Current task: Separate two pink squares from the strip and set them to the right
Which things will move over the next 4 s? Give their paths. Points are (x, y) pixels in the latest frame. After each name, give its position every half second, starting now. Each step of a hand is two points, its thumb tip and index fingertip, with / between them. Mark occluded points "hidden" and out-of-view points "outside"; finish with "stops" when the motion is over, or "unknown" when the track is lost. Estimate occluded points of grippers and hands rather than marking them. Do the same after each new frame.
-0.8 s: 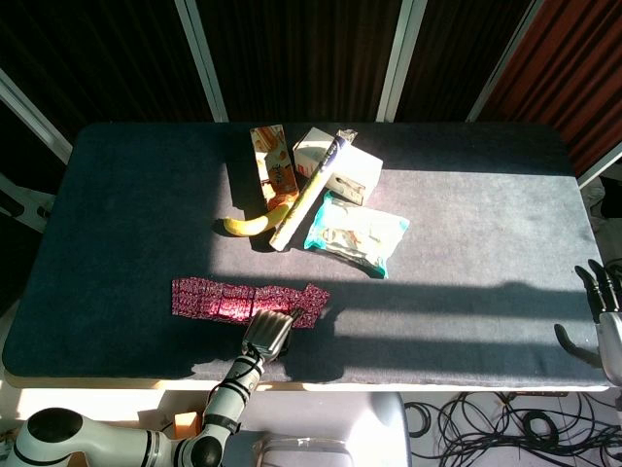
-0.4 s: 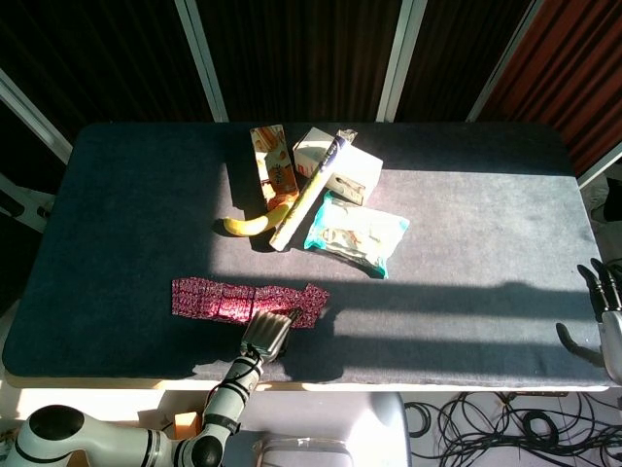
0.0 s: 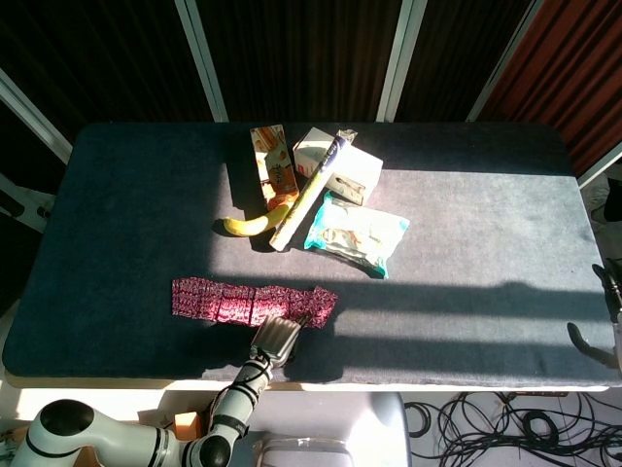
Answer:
pink patterned card: (321, 307) (332, 333) (341, 350) stops
pink patterned card: (302, 310) (302, 310) (302, 310) (302, 310) (302, 310) (315, 316) (329, 320) (334, 320) (334, 320)
left robot hand: (294, 345)/(308, 317) (304, 368)/(323, 341) (301, 373)/(319, 341) (273, 340)/(288, 309) (277, 340)/(292, 312) (290, 347)/(304, 319) (303, 350)/(317, 322) (296, 346)/(314, 307) (206, 344)/(218, 295)
right robot hand: (570, 325)/(595, 266) (580, 323)/(610, 268) (575, 324)/(602, 266) (573, 324)/(598, 266) (575, 323)/(601, 265) (579, 324)/(607, 267) (586, 325)/(616, 269) (584, 327)/(614, 270) (564, 333)/(587, 275)

